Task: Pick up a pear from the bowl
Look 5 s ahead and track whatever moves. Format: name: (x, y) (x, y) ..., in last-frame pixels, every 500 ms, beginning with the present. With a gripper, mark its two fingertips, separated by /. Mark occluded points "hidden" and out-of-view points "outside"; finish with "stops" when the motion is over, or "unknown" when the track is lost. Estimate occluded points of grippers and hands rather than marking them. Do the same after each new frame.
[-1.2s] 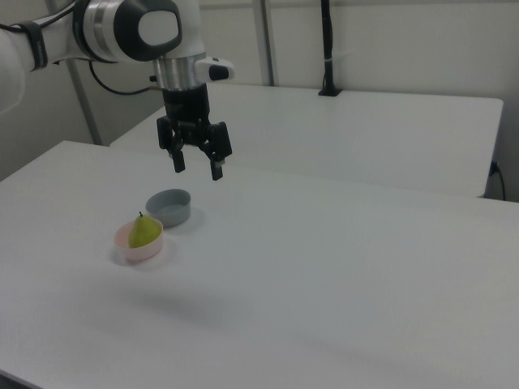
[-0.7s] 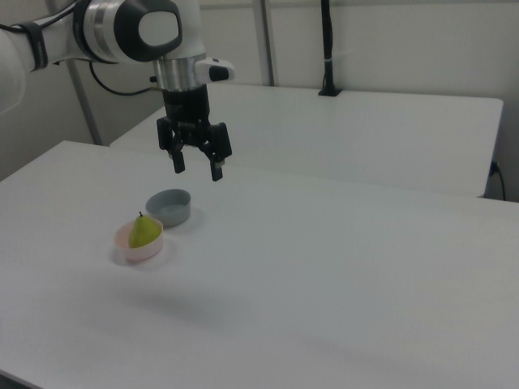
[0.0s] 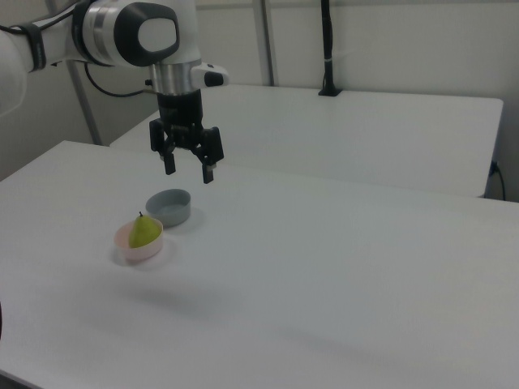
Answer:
green pear: (144, 234) (144, 234) (143, 234) (139, 234) (135, 234) (141, 222) (150, 211) (182, 208) (210, 213) (219, 236) (221, 248)
gripper: (209, 182)/(174, 175) (166, 189)/(131, 184) (157, 207)/(126, 203) (152, 229)/(123, 226) (146, 236)/(124, 234) (148, 235)/(127, 233) (160, 211)/(137, 209) (190, 200)/(165, 197) (226, 215)/(200, 211) (235, 245)/(209, 242) (236, 258)/(210, 256)

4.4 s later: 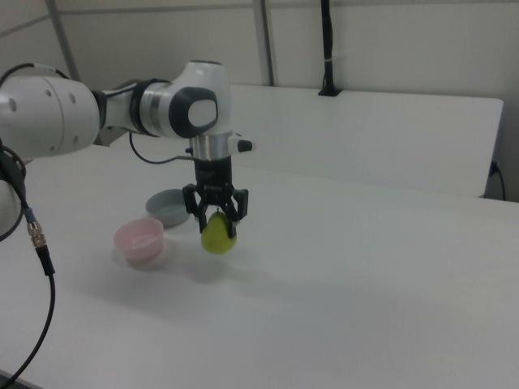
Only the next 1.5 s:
green pear: (218, 233) (221, 246) (223, 257) (223, 257)
gripper: (232, 238)/(206, 234) (236, 258)/(210, 256) (239, 256)/(209, 253) (241, 210)/(204, 205)

